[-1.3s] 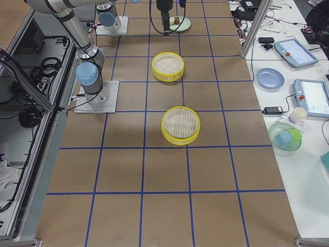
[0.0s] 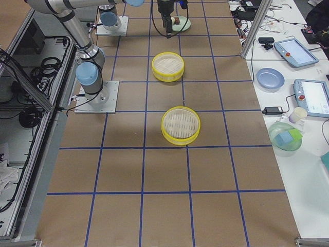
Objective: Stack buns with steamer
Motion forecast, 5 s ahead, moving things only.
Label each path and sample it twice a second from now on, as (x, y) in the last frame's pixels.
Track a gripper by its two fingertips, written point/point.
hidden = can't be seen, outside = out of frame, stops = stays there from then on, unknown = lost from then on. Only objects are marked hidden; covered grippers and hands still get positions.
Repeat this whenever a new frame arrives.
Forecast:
yellow steamer basket: (180, 126) (180, 126) (180, 126) (180, 126) (180, 126) (180, 126) (178, 122) (172, 112) (167, 103) (166, 92) (165, 81)
left gripper: (169, 38)/(169, 35) (173, 61)/(172, 58) (177, 85)/(175, 82) (181, 108)/(178, 105) (188, 128)/(185, 125) (192, 137)/(189, 134) (193, 140)/(190, 137) (188, 128)/(185, 126) (183, 117)/(181, 115) (180, 106)/(178, 104) (177, 95)/(175, 93)

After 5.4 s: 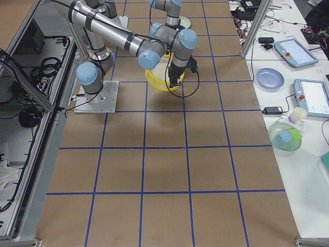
yellow steamer basket: (164, 74) (165, 69) (165, 64) (166, 59) (167, 59) stops
left gripper: (175, 87)/(173, 84) (175, 81)/(173, 78) (175, 74)/(174, 72) (175, 68)/(174, 66) (176, 68)/(175, 66) (178, 69)/(176, 67) (180, 71)/(177, 68) (179, 64)/(177, 61) (175, 49)/(174, 46) (172, 37)/(171, 34) (168, 34)/(168, 32)
right gripper: outside outside outside (189, 12)/(189, 10) (186, 16)/(186, 13) (183, 20)/(183, 17) (180, 20)/(180, 17) (179, 21)/(179, 18) (179, 22)/(179, 19) (180, 23)/(180, 20) (184, 23)/(184, 20)

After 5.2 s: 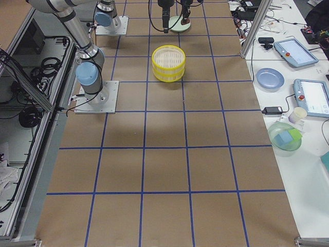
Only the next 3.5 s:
brown bun: (185, 22) (178, 32) (172, 42) (166, 50) (165, 53) (164, 56) stops
right gripper: (185, 23)/(185, 20) (178, 32)/(178, 29) (171, 42)/(172, 38) (167, 47)/(167, 44) (174, 33)/(175, 31) (182, 20)/(182, 17) (182, 13)/(182, 11) (182, 7)/(182, 5)

